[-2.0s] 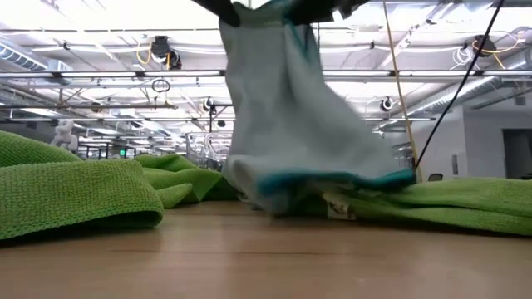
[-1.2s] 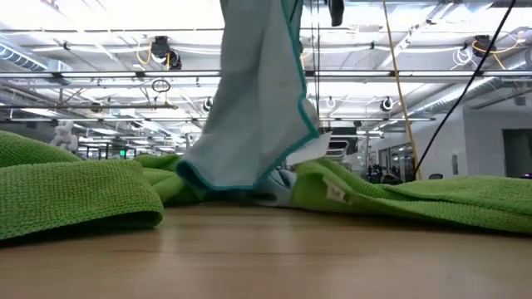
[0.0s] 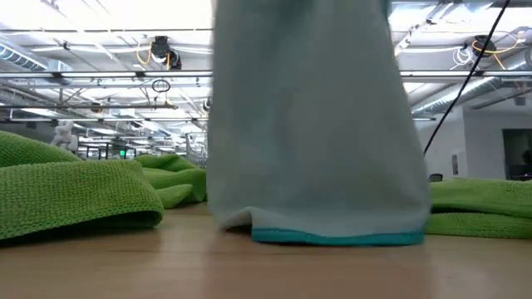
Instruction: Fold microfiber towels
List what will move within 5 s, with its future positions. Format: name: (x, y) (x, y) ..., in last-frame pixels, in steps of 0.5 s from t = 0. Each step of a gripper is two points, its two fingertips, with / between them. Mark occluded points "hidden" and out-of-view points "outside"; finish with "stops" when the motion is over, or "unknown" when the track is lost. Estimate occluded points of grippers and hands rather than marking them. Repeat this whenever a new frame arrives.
gray microfiber cloth with teal trim: (314, 112) (338, 123) (363, 135) (366, 139) (363, 141) (360, 139) (356, 137) (363, 140) (367, 137) stops
robot's left gripper: outside outside (253, 8)/outside (265, 16)/outside (281, 84)/(311, 55) (281, 82)/(284, 80) (249, 52)/(254, 47) (211, 39)/(227, 15) (225, 36)/(230, 5) (280, 68)/(284, 49) (283, 77)/(286, 73)
robot's right gripper: outside outside outside (359, 1)/(358, 2) (344, 13)/(344, 14) (343, 12)/(343, 12) (344, 15)/(344, 15) (353, 11)/(352, 11) (355, 3)/(354, 3) outside outside

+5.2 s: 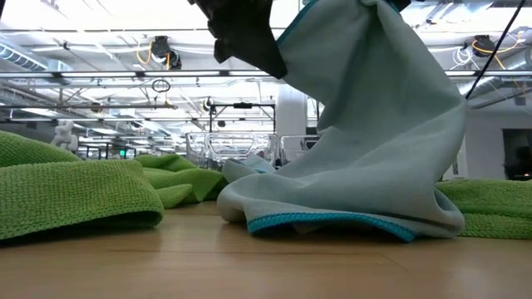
gray microfiber cloth with teal trim: (367, 135) (341, 158) (339, 168) (337, 179) (326, 187) (290, 196) (265, 188) (239, 171) (229, 162) (229, 159) (227, 158)
green microfiber towel: (62, 189) (62, 189) (62, 189) (62, 189) (61, 189) (54, 186) (50, 187) stops
robot's left gripper: (284, 77)/(284, 76) (256, 84)/(256, 84) (252, 82)/(253, 81) (241, 85)/(241, 85) (166, 134)/(167, 134) (66, 168)/(66, 168) (119, 90)/(119, 90) (173, 49)/(174, 49) (211, 15)/(211, 15) (206, 25)/(206, 25) (206, 25)/(206, 25)
robot's right gripper: outside/(357, 0) (396, 25)/(389, 55) (344, 45)/(361, 87) (321, 37)/(331, 80) (299, 63)/(307, 110) (260, 60)/(272, 109) (342, 65)/(346, 126) outside/(298, 63) (163, 85)/(202, 125) (169, 177)/(211, 191) (150, 165)/(186, 180)

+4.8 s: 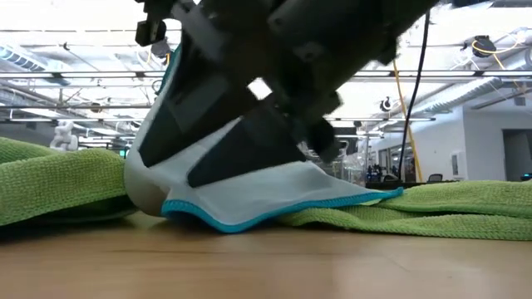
gray microfiber cloth with teal trim: (229, 158) (224, 158) (219, 157) (224, 141) (271, 81) (302, 32) (319, 31) (326, 62) (315, 96) (310, 105) (298, 122)
green towel with small label: (432, 211) (431, 211) (430, 211) (429, 210) (428, 200) (438, 162) (446, 180) (445, 197) stops
green microfiber towel: (48, 184) (48, 185) (48, 187) (51, 188) (60, 189) stops
robot's left gripper: (206, 25)/(206, 25) (201, 32)/(201, 32) (201, 32)/(202, 32) (197, 20)/(197, 20) outside outside outside (226, 4)/(226, 3) (194, 38)/(194, 38) (199, 37)/(199, 36) (164, 36)/(164, 36)
robot's right gripper: (156, 163)/(198, 181) (144, 163)/(180, 179) (133, 216)/(169, 226) (202, 187)/(203, 188) (340, 26)/(340, 26) outside outside (426, 8)/(426, 8) (417, 46)/(417, 46) (419, 56)/(419, 56) (432, 47)/(432, 47)

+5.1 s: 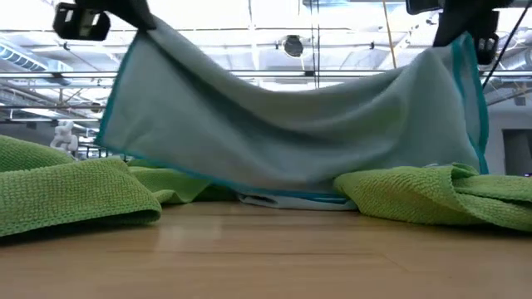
gray microfiber cloth with teal trim: (295, 126) (285, 128) (272, 135) (256, 162) (249, 176) (247, 178) (241, 190) (241, 201) stops
green towel with small label: (445, 197) (446, 202) (448, 206) (449, 211) (449, 213) (449, 213) (449, 213) hidden hidden hidden hidden
green microfiber towel: (60, 189) (60, 189) (60, 189) (60, 189) (60, 189) (60, 189) (57, 192) (53, 198) stops
robot's left gripper: (152, 36)/(153, 36) (66, 17)/(67, 17) (14, 52)/(14, 51) (38, 67)/(38, 65) (36, 79)/(36, 77) (13, 70)/(14, 68) outside outside outside outside outside
robot's right gripper: (437, 47)/(437, 47) (491, 29)/(491, 29) outside outside outside/(325, 27) outside/(177, 30) (147, 35)/(157, 84) (135, 95)/(146, 136) (90, 133)/(103, 165) (98, 186)/(107, 202) (100, 192)/(100, 193)

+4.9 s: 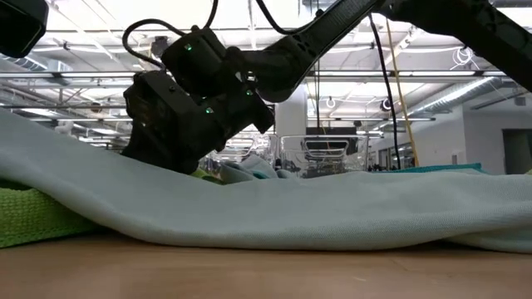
gray microfiber cloth with teal trim: (241, 203) (241, 203) (241, 203) (241, 203) (241, 203) (241, 203) (238, 201) (260, 181) (314, 135) (315, 51) (309, 66)
green towel with small label: hidden hidden hidden hidden hidden hidden hidden hidden (441, 212) (431, 204) (421, 208)
robot's left gripper: outside outside outside outside outside outside outside (28, 70)/(28, 69) outside outside outside
robot's right gripper: (97, 195)/(98, 197) (121, 154)/(122, 158) (95, 102)/(101, 118) (78, 116)/(77, 128) (55, 118)/(48, 132) (52, 152)/(45, 165) (78, 144)/(78, 145) (173, 93)/(172, 93) (244, 26)/(244, 26) outside outside

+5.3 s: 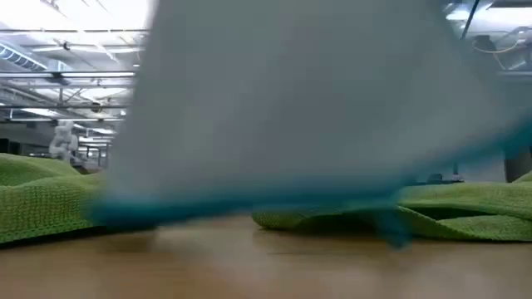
gray microfiber cloth with teal trim: (308, 91) (295, 121) (282, 151) (280, 156) (282, 154) (285, 153) (289, 151) (287, 158) (289, 156) (279, 169) (268, 182)
robot's left gripper: outside (204, 15)/(204, 14) (223, 81)/(223, 81) (240, 70)/(241, 70) (228, 79)/(228, 79) (210, 97)/(210, 97) (198, 111)/(198, 111) (186, 145)/(186, 145) (177, 154)/(177, 154) (151, 169)/(149, 164) (151, 99)/(156, 41)
robot's right gripper: outside (287, 31)/(288, 32) (298, 103)/(298, 104) (304, 86)/(304, 86) (307, 82)/(307, 83) (302, 86)/(303, 87) (316, 89)/(316, 90) (306, 102)/(306, 103) (309, 106)/(309, 107) (325, 82)/(337, 110) (332, 54)/(346, 84)

